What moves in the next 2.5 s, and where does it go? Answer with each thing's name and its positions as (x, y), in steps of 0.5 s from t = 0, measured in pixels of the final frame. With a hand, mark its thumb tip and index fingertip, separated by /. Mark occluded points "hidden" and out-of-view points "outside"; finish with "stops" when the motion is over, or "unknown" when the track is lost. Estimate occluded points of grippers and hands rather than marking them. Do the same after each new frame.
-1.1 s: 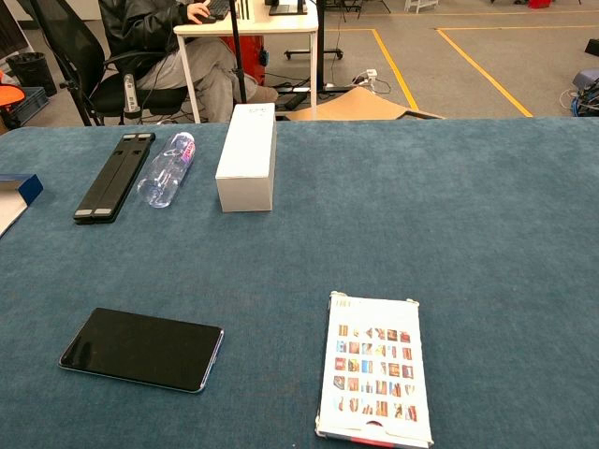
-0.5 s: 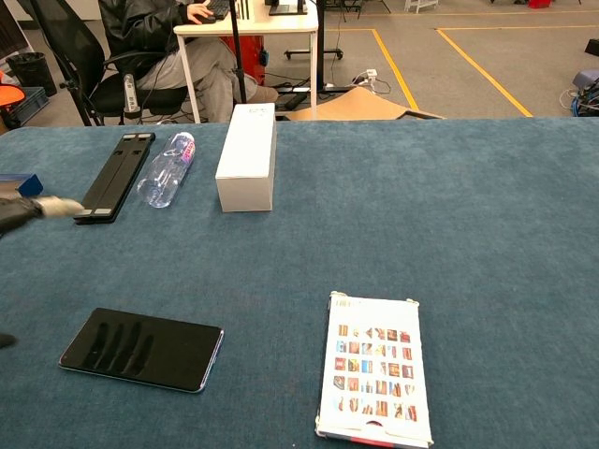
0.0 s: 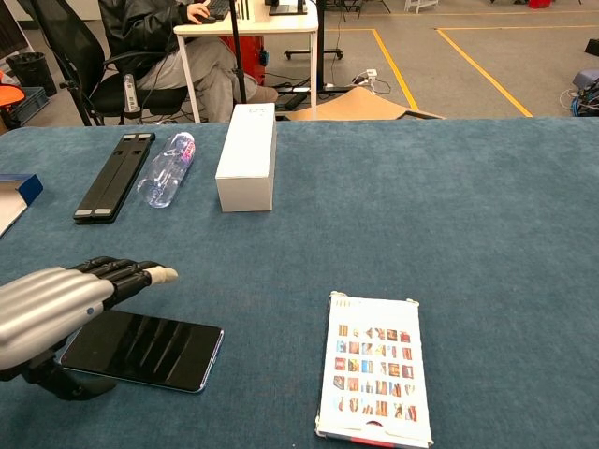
teal smartphone with black screen: (143, 349) (146, 343) (149, 336) (125, 341) (128, 324) (144, 311)
left hand (robot): (114, 383)/(177, 275) (135, 380)/(188, 285) (135, 372)/(188, 300) (100, 368)/(157, 323) (102, 317)/(157, 307) (144, 261)/(191, 224)

